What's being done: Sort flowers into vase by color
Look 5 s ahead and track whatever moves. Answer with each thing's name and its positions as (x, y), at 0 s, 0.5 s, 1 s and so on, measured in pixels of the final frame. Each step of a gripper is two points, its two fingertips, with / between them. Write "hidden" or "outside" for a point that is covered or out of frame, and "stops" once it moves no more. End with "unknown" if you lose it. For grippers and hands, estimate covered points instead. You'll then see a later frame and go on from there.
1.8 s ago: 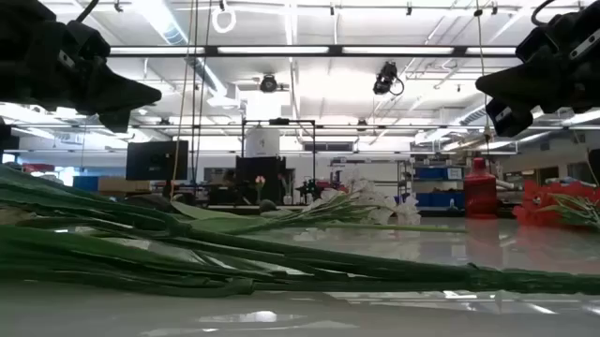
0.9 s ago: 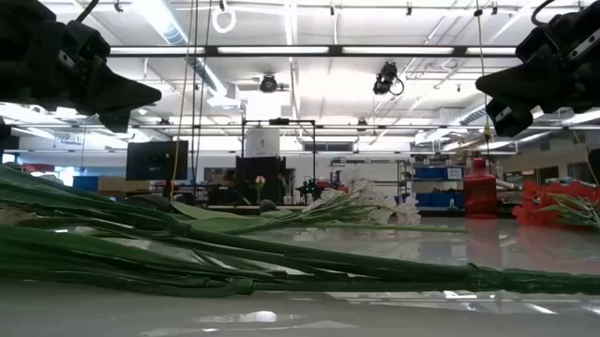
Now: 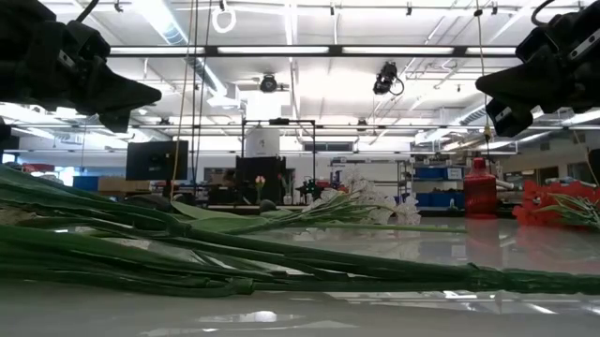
pink tulip: hidden hidden hidden hidden hidden hidden hidden hidden (178, 172) (236, 91) (268, 67)
robot's left gripper: (159, 97)/(158, 96) (161, 96)/(160, 95) (164, 78)/(163, 76) (167, 37)/(167, 37) (188, 106)/(190, 104) (147, 169)/(163, 164) (129, 206)/(146, 205) (135, 215)/(137, 215) (195, 169)/(195, 169) (255, 53)/(255, 53) (283, 25)/(283, 25)
robot's right gripper: (477, 84)/(475, 87) (477, 84)/(475, 87) (477, 84)/(475, 86) (466, 39)/(465, 42) (459, 58)/(458, 61) (427, 40)/(427, 43) (404, 38)/(404, 52) (393, 54)/(395, 70) (393, 46)/(394, 63) (366, 32)/(368, 66) (309, 21)/(315, 50)

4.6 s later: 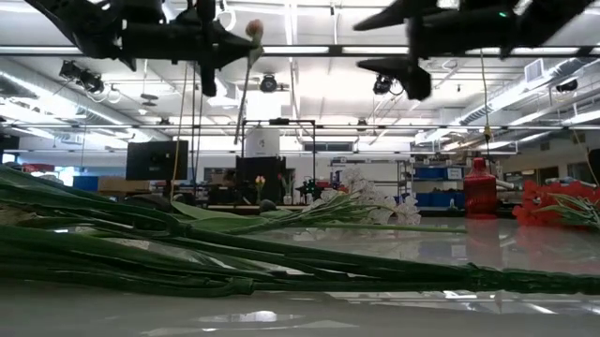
pink tulip: (247, 75) (273, 65) (299, 55) (323, 46) (345, 39) (385, 28) (425, 39) (458, 60) (465, 74) (465, 96) (467, 123)
robot's left gripper: (259, 48)/(259, 48) (297, 17)/(297, 17) (326, 6)/(326, 6) (324, 19)/(326, 7) (289, 3)/outside outside outside stops
robot's right gripper: (350, 30)/(354, 64) (305, 20)/(309, 48) (308, 24)/(311, 40) (316, 36)/(317, 38) (342, 20)/(343, 22) (381, 17)/(382, 18) (419, 29)/(421, 30) (452, 56)/(453, 56) (461, 70)/(463, 69) (459, 92)/(460, 92) (463, 123)/(466, 123)

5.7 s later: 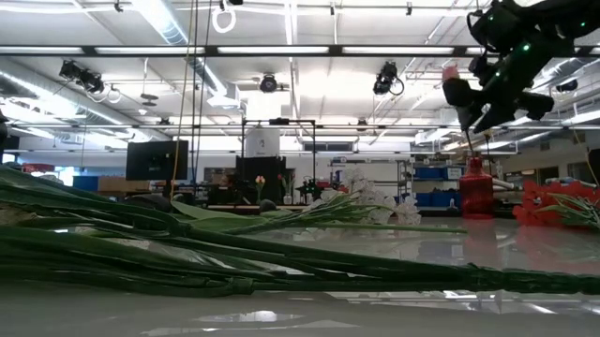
robot's left gripper: outside outside outside outside outside outside outside outside (218, 87)/(235, 67) (114, 100)/(146, 91) outside/(12, 122)
robot's right gripper: (464, 130)/(476, 132) (457, 106)/(468, 112) (443, 90)/(452, 100) (440, 75)/(448, 88) (407, 65)/(416, 79) (366, 79)/(378, 95) (367, 72)/(380, 89) (372, 71)/(384, 89) (380, 66)/(390, 86) (396, 77)/(405, 95) (404, 68)/(410, 88)

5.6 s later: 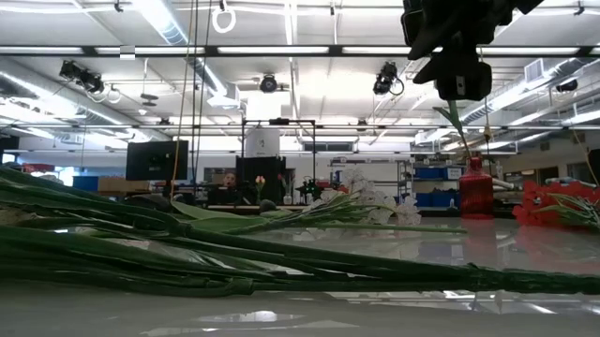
pink tulip: hidden hidden hidden hidden (79, 97) (226, 30) (309, 8) (335, 9) (339, 12) (350, 21) (369, 25)
white flower bunch with dark green stems: (234, 253) (235, 253) (236, 254) (236, 254) (239, 253) (247, 252) stops
robot's left gripper: outside outside outside outside (30, 93)/(30, 93) (266, 7)/(266, 6) outside outside outside (336, 6)/outside outside
robot's right gripper: (413, 58)/(418, 80) (419, 53)/(422, 76) (412, 57)/(417, 80) (410, 60)/(414, 82) (368, 24)/(371, 47) outside/(353, 7) outside outside outside outside (364, 13)/(365, 14)

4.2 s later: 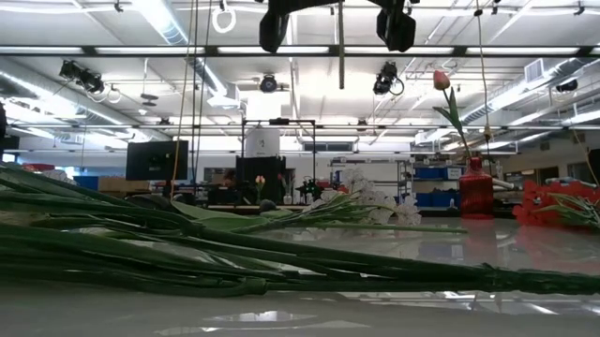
pink tulip: (341, 13) (356, 26) (379, 22) (421, 30) (451, 39) (477, 49) (487, 60) (471, 76) (468, 79) (467, 106) (464, 119)
robot's left gripper: outside (315, 3)/outside outside outside stops
robot's right gripper: outside (345, 6)/(345, 7) outside (417, 10)/(417, 10) (458, 25)/(459, 25) (486, 44)/(486, 44) (481, 50)/(482, 50) (466, 72)/(466, 72) (464, 68)/(464, 68) (462, 100)/(464, 100) (459, 120)/(471, 120)

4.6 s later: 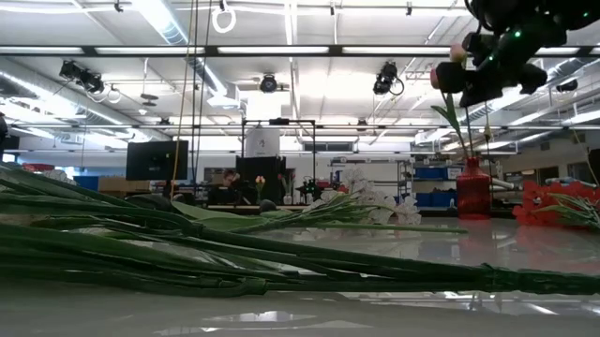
pink tulip: (467, 112) (463, 121) (459, 130) stops
white flower bunch with dark green stems: (247, 252) (247, 252) (247, 252) (247, 252) (247, 252) (247, 252) (247, 252) (246, 253) (237, 256) (208, 259) (198, 258)
robot's left gripper: outside outside outside outside outside outside (209, 67)/(229, 42) (241, 90)/(246, 32) (124, 206)/(68, 190) (78, 232)/(47, 231) (99, 209)/(52, 199)
robot's right gripper: (463, 106)/(464, 106) (462, 113)/(476, 114) (457, 108)/(469, 117) (433, 87)/(442, 102) (396, 36)/(401, 57) (372, 45)/(380, 65) (384, 40)/(393, 62) (430, 31)/(433, 59) (471, 28)/(471, 59) (441, 47)/(445, 73) (435, 52)/(440, 77)

